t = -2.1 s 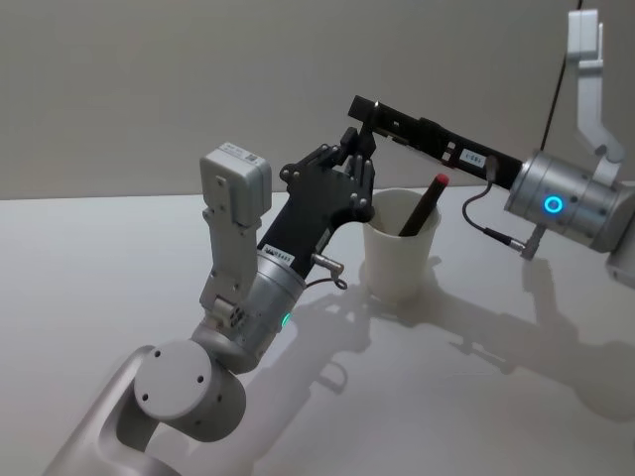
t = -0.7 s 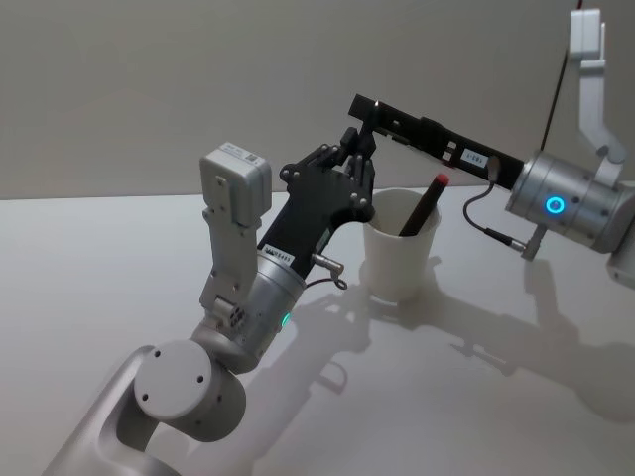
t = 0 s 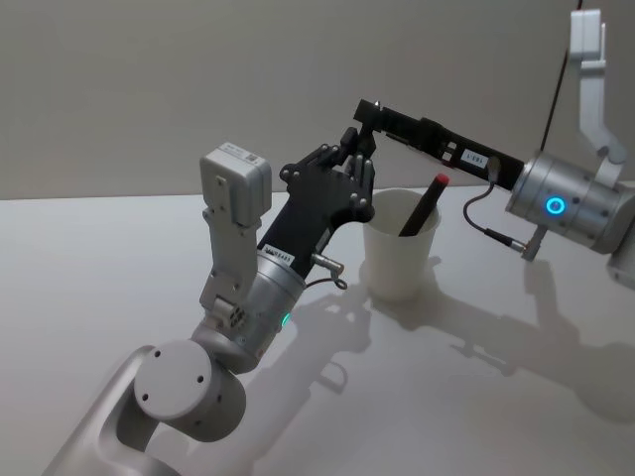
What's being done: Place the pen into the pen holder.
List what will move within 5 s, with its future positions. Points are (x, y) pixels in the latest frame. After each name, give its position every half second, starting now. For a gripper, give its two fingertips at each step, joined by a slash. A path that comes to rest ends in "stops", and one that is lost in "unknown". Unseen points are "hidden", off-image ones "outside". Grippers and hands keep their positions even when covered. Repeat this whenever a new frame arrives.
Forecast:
black pen with silver tip: (353, 167) (354, 167) (354, 167) (354, 167) (354, 167) (354, 167) (354, 167) (357, 164) (372, 153) (393, 129) (416, 91)
robot's left gripper: (357, 135)/(367, 139) (357, 135)/(367, 139) (357, 135)/(367, 139) (357, 135)/(367, 139) (357, 135)/(367, 139) (354, 134)/(369, 139) (341, 126)/(387, 142) (329, 123)/(399, 148) stops
robot's right gripper: (360, 107)/(368, 112) (366, 110)/(368, 112) (365, 110)/(368, 112) (365, 110)/(368, 112) (365, 110)/(368, 112) (365, 110)/(368, 112) (365, 110)/(368, 112) (368, 108)/(371, 110) (389, 90)/(392, 92) (409, 70)/(412, 72) (449, 9)/(452, 11)

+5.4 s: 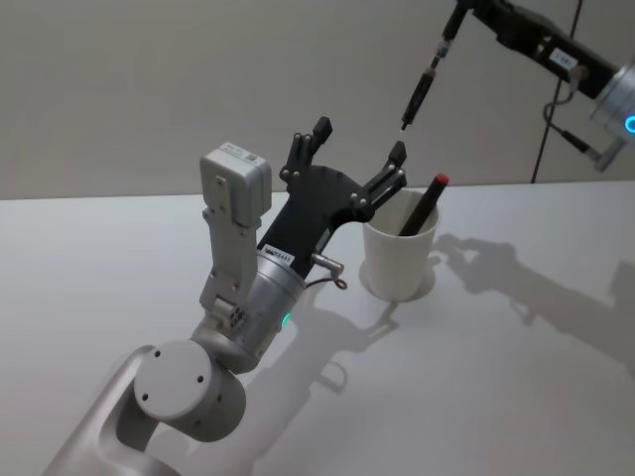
black pen with silver tip: (436, 60) (427, 81) (423, 98) (423, 110) (421, 121) (423, 123) (427, 122) (428, 122) (421, 133) (410, 148) (400, 163)
robot's right gripper: outside (436, 17)/(441, 14) (430, 43)/(435, 39) (435, 60)/(441, 56) (425, 68)/(430, 63) (426, 72)/(431, 67) (431, 69)/(436, 65) (433, 69)/(438, 65) (426, 77)/(431, 73) (405, 109)/(410, 104) (395, 120)/(400, 116)

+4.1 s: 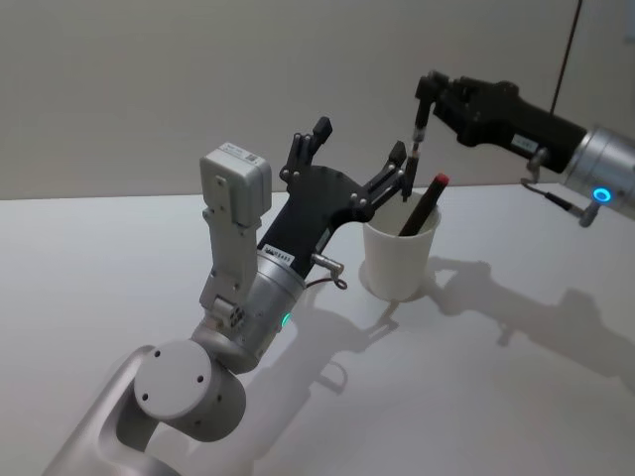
black pen with silver tip: (419, 136) (408, 151) (398, 167) (413, 244) (410, 247) stops
robot's left gripper: (329, 123)/(399, 148) (329, 123)/(399, 148) (329, 123)/(399, 148) (329, 123)/(399, 148) (330, 123)/(400, 147) (329, 123)/(399, 148) (329, 123)/(399, 148) (329, 123)/(399, 148) (328, 124)/(398, 149) (304, 144)/(371, 172) (268, 165)/(332, 197)
robot's right gripper: (421, 83)/(427, 79) (402, 114)/(407, 110) (394, 121)/(399, 117) (380, 129)/(401, 111) (375, 135)/(411, 105) (397, 115)/(438, 85) (452, 78)/(501, 53) (525, 57)/(581, 40) (591, 53)/outside (563, 87)/(625, 75) (530, 134)/(592, 118)

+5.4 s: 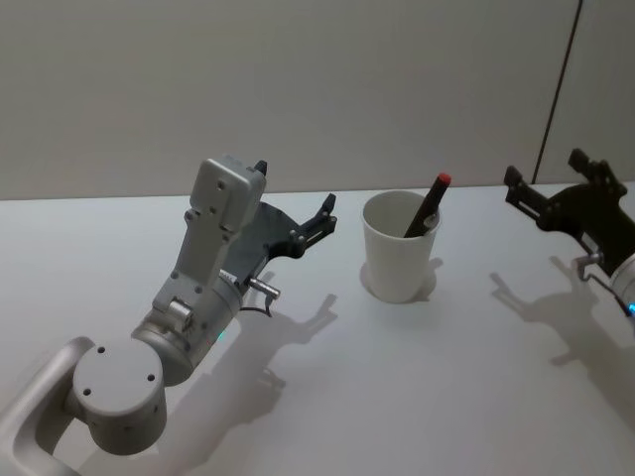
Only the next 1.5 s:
robot's right gripper: (509, 169)/(573, 151) (492, 207)/(558, 186) (488, 220)/(556, 199) (488, 220)/(556, 199)

